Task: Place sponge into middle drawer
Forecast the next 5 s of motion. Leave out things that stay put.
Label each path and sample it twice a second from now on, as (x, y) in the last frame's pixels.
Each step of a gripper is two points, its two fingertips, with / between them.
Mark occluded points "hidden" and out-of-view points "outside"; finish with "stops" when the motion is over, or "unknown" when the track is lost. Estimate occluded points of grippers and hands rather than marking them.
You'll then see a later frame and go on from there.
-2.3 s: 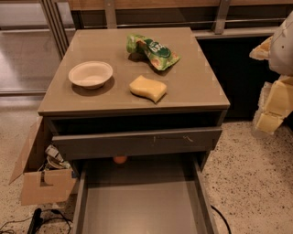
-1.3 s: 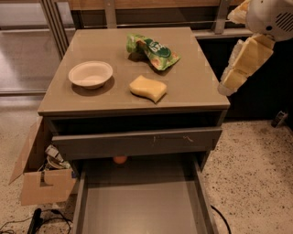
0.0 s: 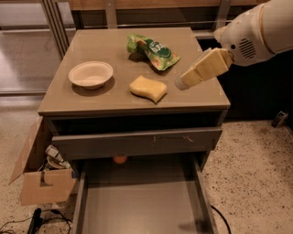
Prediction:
robot gripper: (180, 85)/(215, 34) (168, 83)/(198, 30) (162, 82)/(190, 29) (159, 79)/(187, 28) (155, 74)/(182, 26) (153, 68)/(177, 22) (152, 63)/(173, 20) (148, 67)/(169, 26) (142, 83)/(163, 45) (140, 96)/(162, 58) (138, 105)/(160, 67)

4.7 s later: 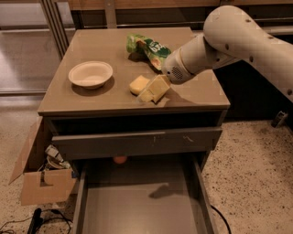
yellow sponge: (148, 89) (148, 89) (146, 89) (144, 89) (142, 90) (142, 89) (144, 87) (154, 98) (165, 109) (167, 128) (169, 148)
robot gripper: (140, 100)/(162, 62) (138, 108)/(159, 70) (138, 107)/(155, 76) (139, 103)/(151, 82) (140, 100)/(148, 85) (140, 99)/(149, 84) (141, 97)/(150, 82) (152, 110)/(163, 91) (163, 122)/(175, 99) (165, 142)/(176, 120) (166, 161)/(177, 140)

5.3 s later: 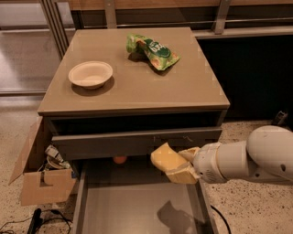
yellow sponge: (170, 161) (164, 175) (157, 183) (155, 185) (149, 187) (148, 190) (146, 193) (147, 194) (147, 194) (148, 194) (150, 195)
robot gripper: (167, 174)/(178, 154) (162, 187)/(172, 169) (155, 195)/(164, 177) (152, 196)/(162, 179) (147, 198)/(156, 181) (145, 201)/(154, 184) (144, 203)/(152, 187) (144, 205)/(153, 189) (144, 205)/(153, 189) (144, 208)/(156, 187) (142, 218)/(163, 182)

